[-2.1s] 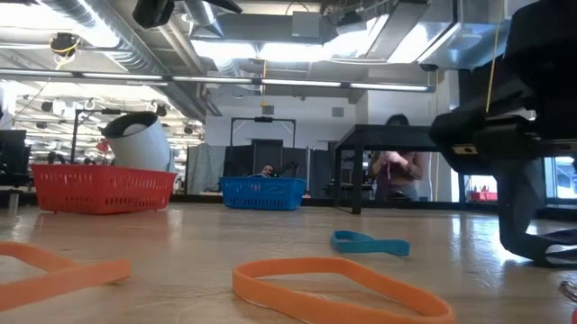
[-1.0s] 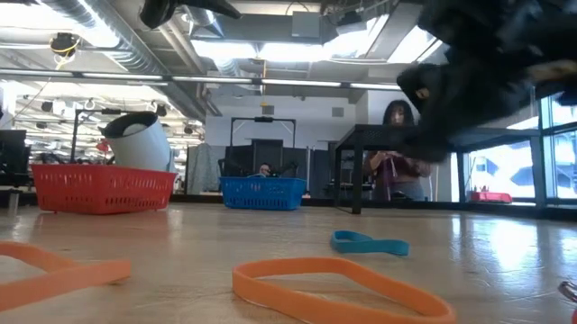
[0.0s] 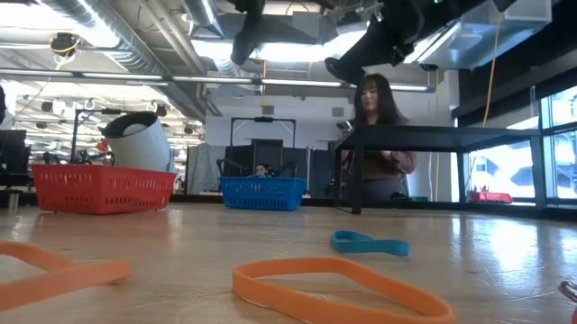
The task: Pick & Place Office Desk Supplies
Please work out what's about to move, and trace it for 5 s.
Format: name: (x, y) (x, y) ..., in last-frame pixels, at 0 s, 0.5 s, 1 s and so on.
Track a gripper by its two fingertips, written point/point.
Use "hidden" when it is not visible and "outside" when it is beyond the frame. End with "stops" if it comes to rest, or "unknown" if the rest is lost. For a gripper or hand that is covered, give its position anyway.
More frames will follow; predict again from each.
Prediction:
black binder clip: (343, 69) (343, 70) (337, 60) (332, 32) (327, 30) (322, 27) (312, 43) (294, 82) (265, 150) (256, 172) hidden
robot's left gripper: (316, 40)/(332, 8) (322, 34)/(336, 2) (308, 63)/(322, 44) (317, 48)/(328, 31) (324, 33)/(336, 12) (326, 29)/(330, 22) (328, 28)/(328, 28) (299, 84)/(300, 84) (270, 161)/(270, 161) (261, 175)/(263, 175) (254, 164)/(268, 162)
robot's right gripper: (338, 68)/(338, 68) (338, 69)/(338, 69) (332, 58)/(332, 59) (322, 31)/(322, 32) (317, 14)/(318, 15) (317, 12)/(317, 13) (316, 12)/(318, 20) (357, 8)/(359, 34) (400, 21)/(398, 59) (418, 33)/(417, 70) (422, 38)/(419, 73)

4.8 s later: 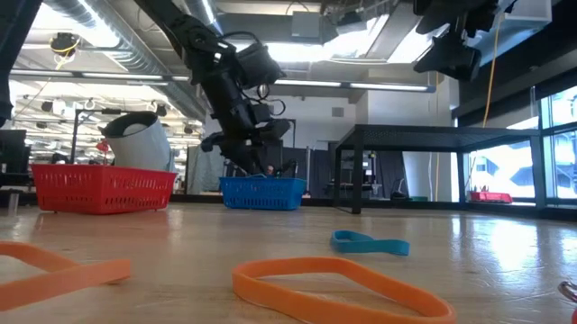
orange rubber band: (50, 274) (50, 274) (50, 274) (50, 274) (50, 274) (50, 274) (100, 218) (220, 85) (270, 53) (271, 88) (271, 120)
robot's left gripper: (256, 174)/(267, 173) (278, 127)/(289, 116) outside (70, 81)/outside (82, 233)/outside (66, 275)/(31, 284) (172, 146)/(172, 146) (264, 25)/(264, 25) (266, 38)/(266, 38) (272, 99)/(272, 99) (266, 118)/(266, 118)
robot's right gripper: (419, 34)/(416, 70) (425, 41)/(421, 75) (429, 43)/(418, 74) (430, 44)/(417, 73) (430, 44)/(417, 73) (423, 47)/(418, 78) stops

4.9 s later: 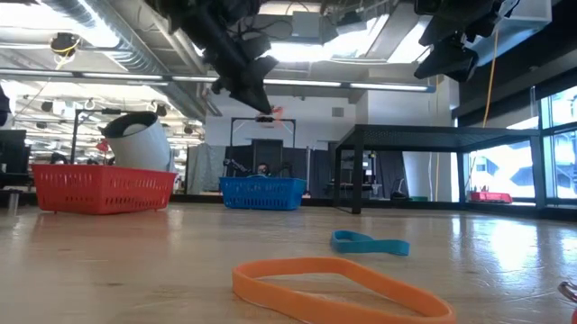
orange rubber band: (272, 117) (266, 132) (259, 148) hidden hidden hidden hidden hidden hidden hidden hidden
robot's left gripper: (269, 113)/(269, 113) (258, 135)/(258, 135) (254, 137)/(255, 137) (252, 151)/(255, 151) (273, 94)/(278, 91) outside outside (264, 87)/(263, 69) (254, 128)/(208, 108) (281, 239)/(227, 252) (272, 289)/(234, 309)

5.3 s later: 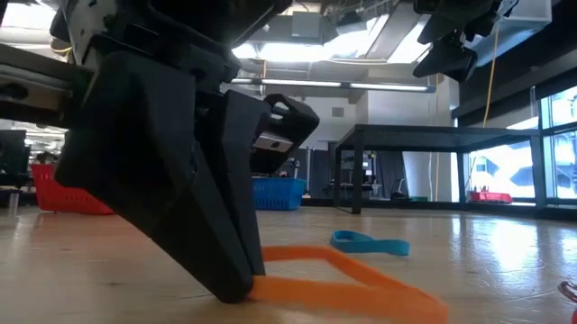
orange rubber band: (343, 285) (329, 148) hidden hidden (281, 50) (268, 87) (261, 147) (264, 172) (264, 175) hidden hidden
robot's left gripper: (208, 322)/outside (302, 115)/(301, 115) outside outside (306, 9)/(306, 9) (279, 77)/(279, 77) (267, 140)/(267, 140) (273, 168)/(273, 168) (269, 158)/(277, 158) (293, 113)/(302, 104) (300, 78)/(308, 60)
robot's right gripper: (420, 43)/(415, 75) (419, 42)/(414, 74) (414, 35)/(409, 68) outside/(370, 15) outside/(363, 16) outside/(363, 16) outside/(363, 16) outside/(363, 16) outside/(363, 16) outside/(362, 14) outside/(361, 3)

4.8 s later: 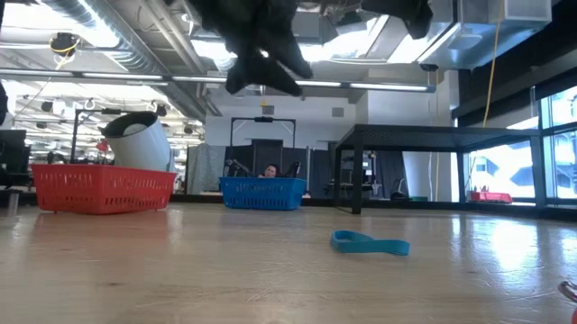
blue rubber band: (369, 243) (369, 243) (369, 243) (369, 243) (345, 238) (344, 104) hidden (304, 14) (288, 65) (270, 139) (262, 169)
robot's left gripper: (300, 93)/(309, 78) (309, 61)/(314, 34) (380, 135)/(386, 111) (371, 246)/(371, 253) (323, 286)/(323, 286) (387, 48)/(387, 47) outside outside (308, 54)/(309, 54) (282, 134)/(282, 134) (276, 168)/(276, 168)
robot's right gripper: outside/(361, 7) outside/(419, 19) (553, 37)/(503, 76) (553, 35)/(507, 76) (546, 38)/(502, 77) (512, 35)/(478, 70) outside/(438, 25) outside/(408, 38) (410, 6)/(391, 46) (383, 21)/(376, 53) (374, 27)/(370, 57)

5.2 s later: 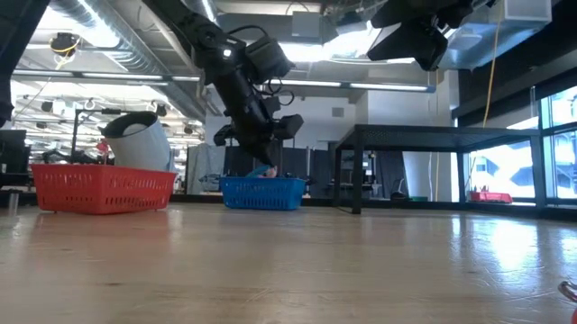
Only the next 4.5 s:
robot's left gripper: (273, 166)/(274, 166) (271, 152)/(284, 149) (297, 80)/(310, 68) (285, 24)/(300, 4) (282, 18)/outside (282, 19)/outside (281, 18)/outside (272, 0)/outside outside (298, 3)/outside
robot's right gripper: (373, 27)/(370, 58) (393, 16)/(382, 57) outside/(512, 98) outside outside outside outside (386, 95)/(385, 95) outside outside

